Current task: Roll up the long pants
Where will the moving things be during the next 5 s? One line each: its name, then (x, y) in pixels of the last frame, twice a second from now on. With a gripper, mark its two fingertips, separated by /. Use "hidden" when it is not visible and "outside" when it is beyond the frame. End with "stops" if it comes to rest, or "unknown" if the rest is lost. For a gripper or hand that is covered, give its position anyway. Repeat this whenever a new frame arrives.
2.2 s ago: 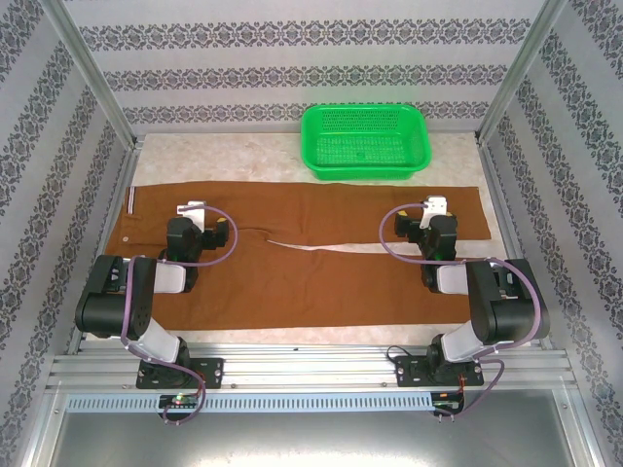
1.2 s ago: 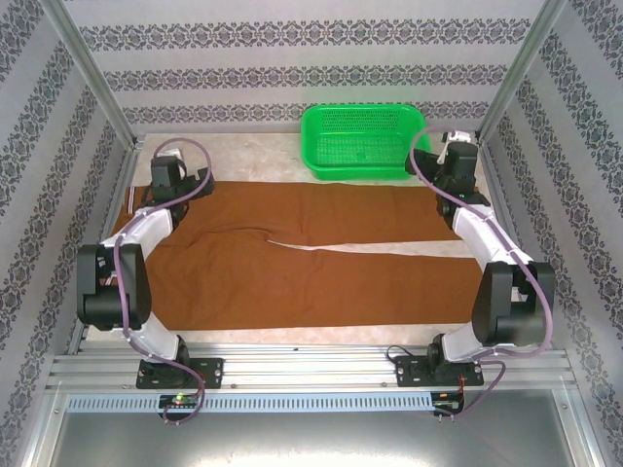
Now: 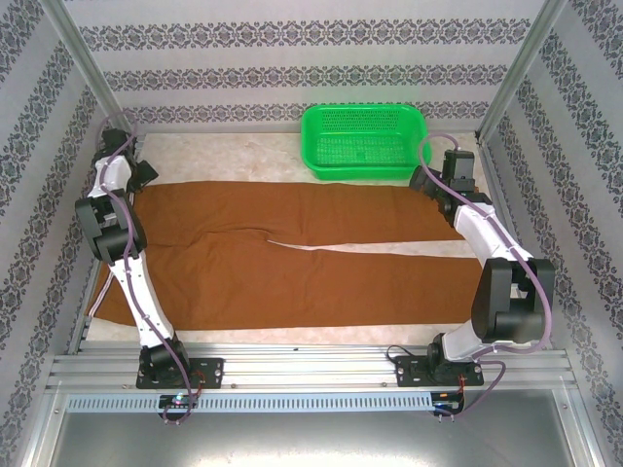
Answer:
robot's left gripper: (122, 197)/(146, 180) (134, 194)/(135, 193) (135, 194)/(136, 193) (135, 193)/(136, 193) (136, 194)/(137, 193) (136, 194)/(137, 193) (135, 195)/(137, 195) (136, 193)/(137, 192) (137, 190)/(138, 189) (137, 191)/(138, 190) (133, 172)/(134, 171)
robot's right gripper: (422, 177)/(454, 189) (439, 171)/(471, 185) (465, 179)/(491, 195) (460, 187)/(480, 204) (459, 180)/(478, 196) (470, 191)/(470, 192) (471, 195)/(478, 203) (475, 175)/(486, 185) (474, 197)/(474, 198) (477, 190)/(478, 190) (486, 180)/(487, 180)

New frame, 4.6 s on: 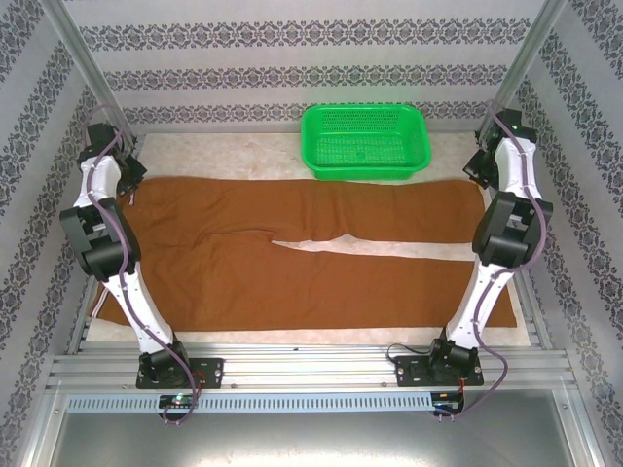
brown long pants: (295, 255) (296, 250) (297, 246) (296, 239) (295, 223) (294, 219) (291, 228) (294, 249) (292, 262) (284, 265) (280, 267)
robot's left gripper: (134, 182)/(135, 181) (132, 171)/(134, 170) (121, 171)/(122, 170) (116, 169)/(117, 168) (109, 142)/(110, 141) (103, 124)/(104, 122) (102, 149)/(103, 148) (98, 202)/(99, 201) (95, 229)/(95, 228) (73, 276)/(68, 247) (57, 252)/(50, 220)
robot's right gripper: (480, 184)/(480, 185) (491, 178)/(491, 178) (514, 172)/(515, 173) (518, 183)/(518, 183) (541, 132)/(541, 132) (532, 140)/(533, 140) (537, 169)/(538, 170) (518, 228)/(518, 228) (513, 257)/(513, 258) (513, 274)/(525, 301) (511, 245)/(528, 279)

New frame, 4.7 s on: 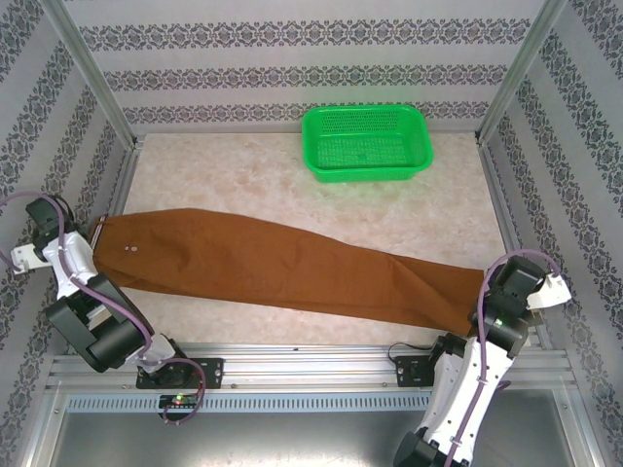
brown long pants: (280, 267) (280, 267) (281, 265) (282, 254) (284, 244) (284, 243) (284, 244) (284, 243) (290, 248) (292, 249) (295, 244)
robot's left gripper: (67, 275)/(58, 243) (101, 196)/(102, 195) (216, 238)/(216, 238) (219, 257)/(219, 257) (226, 246)/(226, 246) (226, 242)/(226, 242) (221, 244)/(221, 244) (221, 244)/(221, 244) (221, 244)/(221, 244) (218, 240)/(218, 240) (218, 240)/(218, 239)
robot's right gripper: (513, 273)/(528, 307) (449, 235)/(463, 248) (364, 265)/(364, 266) (382, 286)/(383, 286) (391, 247)/(391, 248) (449, 219)/(466, 237) (454, 255)/(471, 272) (459, 260)/(473, 272) (487, 234)/(487, 234) (467, 239)/(484, 253) (416, 266)/(416, 267)

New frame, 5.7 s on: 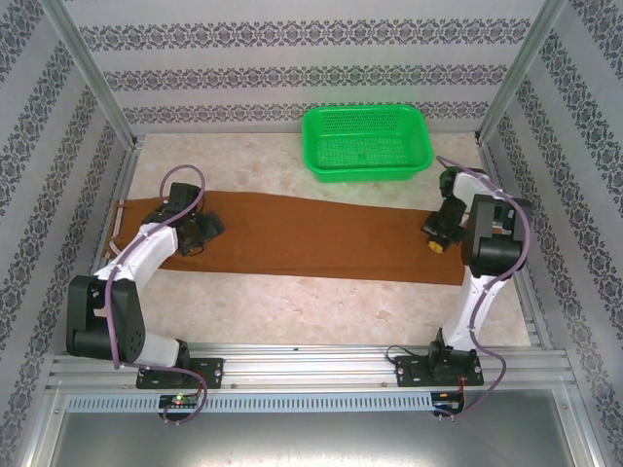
brown long pants: (300, 237) (302, 237) (303, 237) (304, 238) (304, 238) (305, 238) (306, 238) (307, 236) (304, 231) (301, 226) (298, 220)
robot's left gripper: (193, 242)/(215, 229) (152, 246)/(174, 223) (150, 254)/(160, 240) (139, 201)/(139, 201) (144, 197)/(144, 197) (146, 194)/(146, 194) (154, 193)/(154, 193) (157, 193)/(157, 193) (142, 143)/(143, 143) (136, 128)/(136, 128) (121, 150)/(121, 150)
robot's right gripper: (436, 250)/(437, 251) (449, 236)/(451, 238) (440, 237)/(442, 239) (438, 238)/(447, 246) (472, 256)/(481, 269) (482, 267)/(490, 280) (495, 263)/(502, 277) (497, 264)/(497, 264) (524, 214)/(524, 215) (524, 184)/(524, 185) (512, 206)/(513, 206)

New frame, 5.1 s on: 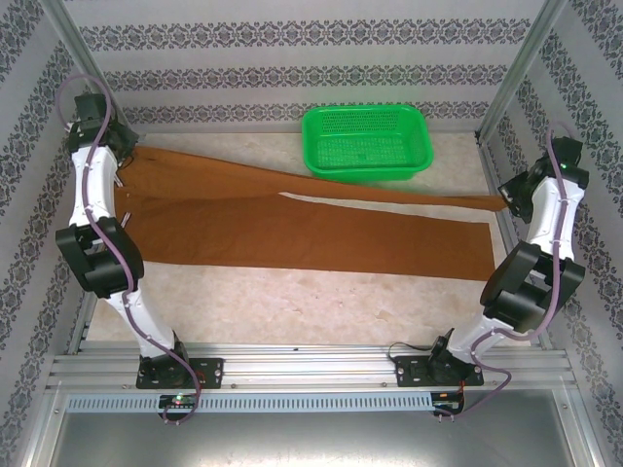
brown long pants: (297, 219) (295, 229) (292, 232) (292, 232) (292, 232) (293, 231) (293, 231) (291, 234) (288, 241) (284, 248) (283, 248)
robot's left gripper: (122, 147)/(122, 147) (122, 221)/(122, 221) (115, 231)/(122, 217) (102, 207)/(105, 199) (136, 206)/(137, 206) (140, 246)/(156, 224) (127, 243)/(145, 219) (137, 238)/(137, 237) (130, 281)/(134, 272) (128, 238)/(129, 237) (124, 275)/(124, 275)
robot's right gripper: (511, 205)/(511, 206) (496, 241)/(496, 242) (481, 268)/(492, 282) (453, 229)/(464, 238) (405, 258)/(406, 258) (440, 255)/(440, 255) (444, 253)/(445, 253) (441, 252)/(442, 252) (439, 252)/(439, 253) (429, 246)/(429, 246) (402, 234)/(403, 235)

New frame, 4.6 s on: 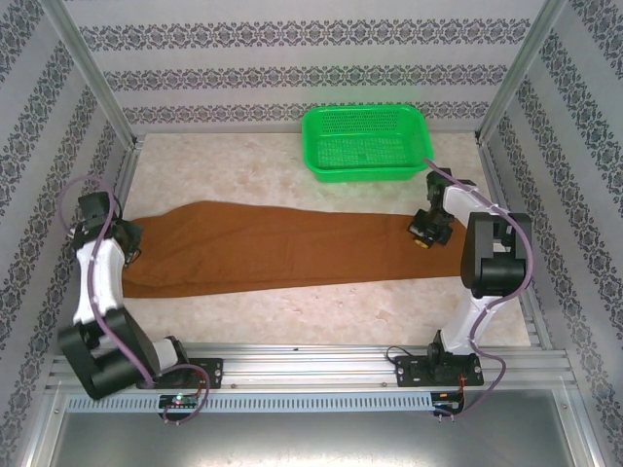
brown long pants: (283, 249) (282, 248) (282, 247) (288, 239) (291, 234) (293, 233) (295, 229) (298, 226) (303, 225) (308, 225) (312, 225)
robot's left gripper: (129, 244)/(129, 243) (124, 284)/(124, 284) (130, 296)/(130, 296) (134, 276)/(134, 276) (139, 270)/(140, 269) (130, 244)/(130, 244) (129, 244)/(129, 244) (134, 234)/(139, 226) (150, 223)/(157, 214) (159, 221)/(166, 213) (165, 222)/(171, 215)
robot's right gripper: (421, 244)/(421, 244) (402, 236)/(402, 237) (398, 251)/(399, 251) (407, 251)/(408, 251) (443, 222)/(443, 222) (456, 225)/(457, 226) (449, 249)/(450, 249) (464, 231)/(482, 241) (477, 245)/(501, 269) (479, 234)/(489, 245) (503, 244)/(503, 245)

